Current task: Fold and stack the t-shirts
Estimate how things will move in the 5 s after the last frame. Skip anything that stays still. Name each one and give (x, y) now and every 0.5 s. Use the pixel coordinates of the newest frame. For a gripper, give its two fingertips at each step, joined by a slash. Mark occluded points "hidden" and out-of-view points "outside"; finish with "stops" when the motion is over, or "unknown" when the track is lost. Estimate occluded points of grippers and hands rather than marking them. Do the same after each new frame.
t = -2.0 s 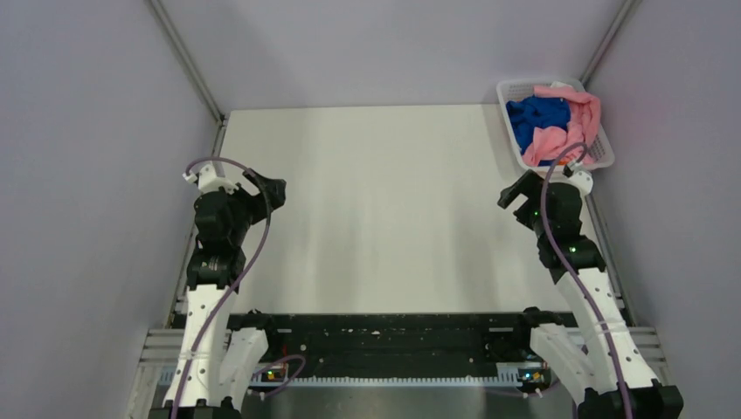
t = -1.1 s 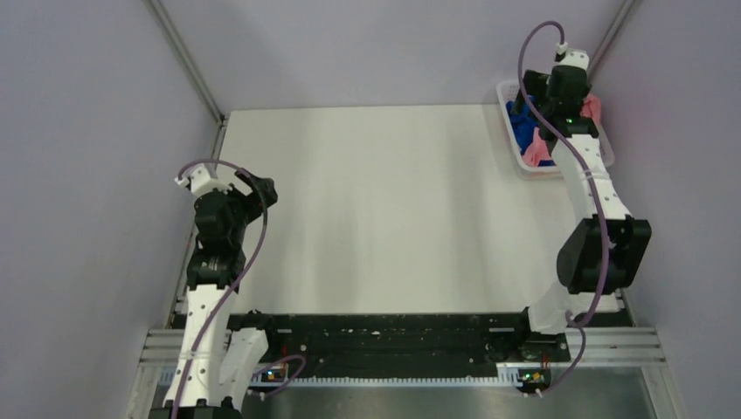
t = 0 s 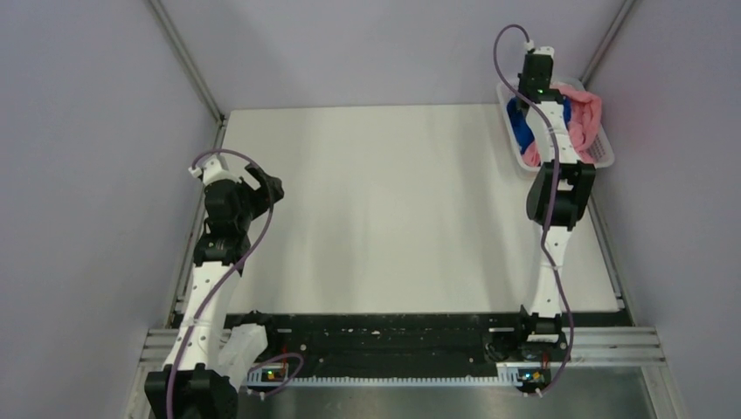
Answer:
blue t-shirt: (536, 119) (539, 84) (487, 76) (373, 132) (366, 212) (371, 218) (373, 219) (375, 217) stops
robot's left gripper: (251, 197)/(277, 179) (251, 194)/(277, 176) (248, 192)/(275, 174) (240, 198)/(267, 178) (242, 207)/(268, 186) (270, 244)/(294, 223) (285, 271)/(304, 253) (305, 254)/(315, 248) (310, 254)/(310, 254) (308, 256)/(308, 256) (303, 245)/(303, 245)
robot's right gripper: (531, 102)/(531, 102) outside outside (367, 21)/(367, 21) (440, 136)/(472, 135) (435, 182)/(468, 183) (407, 239)/(439, 234) (399, 255)/(429, 247) (389, 276)/(414, 267) (398, 259)/(402, 258) (428, 241)/(428, 241)

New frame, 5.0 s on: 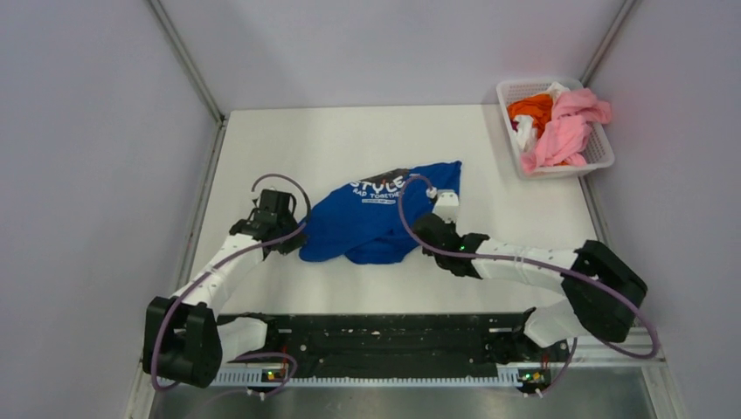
blue t-shirt: (380, 214) (380, 206) (359, 149) (376, 169) (359, 203) (353, 231) (359, 241) (357, 240) (357, 234) (372, 218) (388, 207)
robot's left gripper: (303, 241)/(303, 241) (294, 169)/(294, 169) (230, 87)/(230, 87) (165, 98)/(165, 98) (217, 86)/(217, 86) (289, 137)/(296, 134) (285, 131)/(310, 117) (302, 199)/(327, 184) (306, 228)/(330, 212) (349, 258)/(371, 245) (412, 251)/(432, 242)
robot's right gripper: (432, 235)/(432, 235) (465, 165)/(465, 165) (517, 64)/(517, 64) (565, 72)/(565, 72) (517, 74)/(517, 74) (432, 131)/(433, 131) (418, 132)/(448, 133) (390, 236)/(419, 233) (392, 242)/(420, 244) (395, 157)/(421, 162) (379, 139)/(402, 138)

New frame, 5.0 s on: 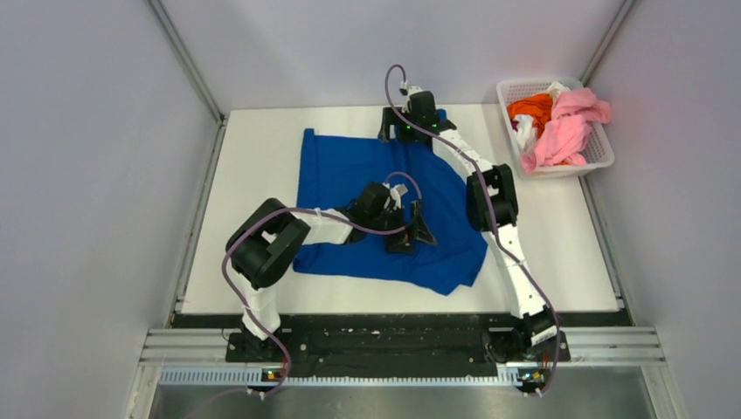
robot's left gripper: (414, 250)/(435, 242) (387, 222)/(413, 218) (345, 224)/(373, 216) (328, 228)/(356, 217) (282, 239)/(308, 223) (236, 260)/(258, 236) (305, 240)/(332, 226) (274, 249)/(299, 229) (241, 257)/(260, 230) (300, 194)/(325, 180) (266, 196)/(291, 181)
robot's right gripper: (379, 137)/(403, 136) (423, 143)/(453, 147) (427, 228)/(456, 234) (440, 222)/(468, 233) (442, 222)/(470, 234) (447, 223)/(475, 235) (448, 225)/(476, 236) (449, 225)/(477, 237) stops

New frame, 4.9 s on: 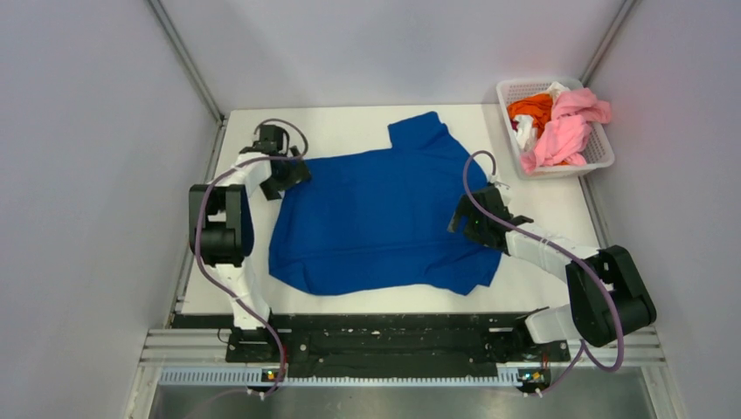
blue t-shirt: (384, 213) (384, 213) (384, 213) (384, 214) (384, 215) (384, 215) (386, 211) (390, 199) stops
robot's left gripper: (279, 196)/(305, 182) (243, 193)/(267, 174) (305, 176)/(331, 168) (284, 184)/(312, 178) (243, 190)/(271, 180) (286, 203)/(314, 192) (291, 195)/(316, 181) (297, 169)/(321, 155) (307, 185)/(333, 172) (301, 250)/(330, 237) (266, 264)/(295, 246)
robot's right gripper: (454, 226)/(482, 238) (455, 226)/(483, 237) (455, 225)/(483, 237) (457, 225)/(485, 237) (458, 225)/(486, 237) (451, 206)/(481, 214) (437, 187)/(466, 192) (451, 175)/(478, 184) (449, 180)/(479, 188) (446, 223)/(476, 232) (453, 220)/(483, 231)

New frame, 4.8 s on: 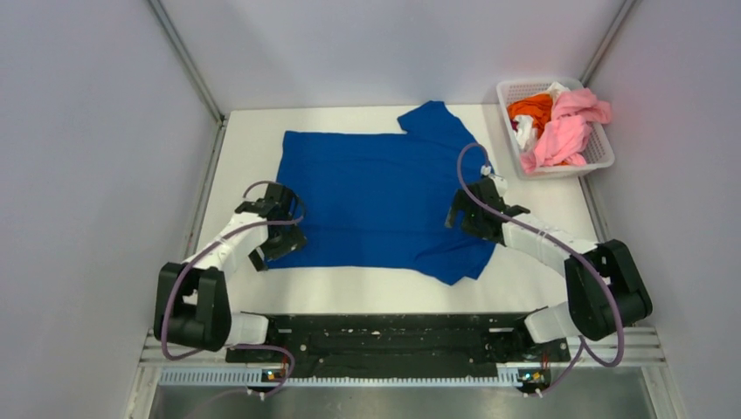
robot's left gripper: (267, 266)/(296, 250) (285, 237)/(312, 218) (303, 233)/(328, 217) (304, 236)/(329, 220) (304, 239)/(329, 223) (304, 239)/(329, 223) (303, 243)/(329, 227) (303, 241)/(328, 225) (302, 243)/(328, 226) (294, 220)/(321, 204) (293, 193)/(316, 176)
robot's right gripper: (451, 221)/(480, 231) (469, 246)/(493, 256) (460, 260)/(475, 266) (457, 257)/(457, 257) (461, 294)/(466, 295) (437, 285)/(458, 286) (426, 296)/(434, 293) (425, 285)/(425, 284) (386, 303)/(404, 297) (418, 225)/(448, 229) (446, 190)/(475, 198)

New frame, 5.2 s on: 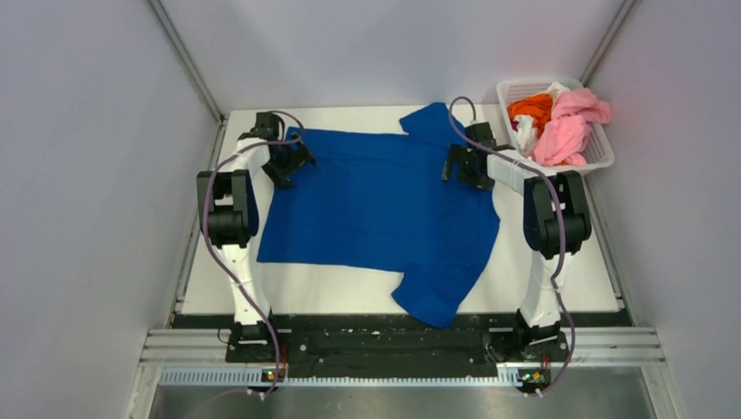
robot's left gripper: (293, 184)/(314, 166) (291, 178)/(312, 160) (259, 239)/(281, 217) (266, 251)/(276, 238) (270, 243)/(270, 243) (271, 244)/(271, 244) (272, 244)/(272, 244) (268, 253)/(268, 253) (268, 262)/(268, 262) (267, 235)/(267, 235) (270, 211)/(270, 211)
robot's right gripper: (447, 180)/(475, 187) (452, 165)/(479, 173) (474, 164)/(502, 178) (469, 168)/(497, 181) (468, 179)/(498, 190) (417, 270)/(441, 261) (428, 296)/(438, 291) (437, 311)/(437, 311) (440, 296)/(440, 296) (446, 237)/(446, 237) (448, 204)/(448, 204)

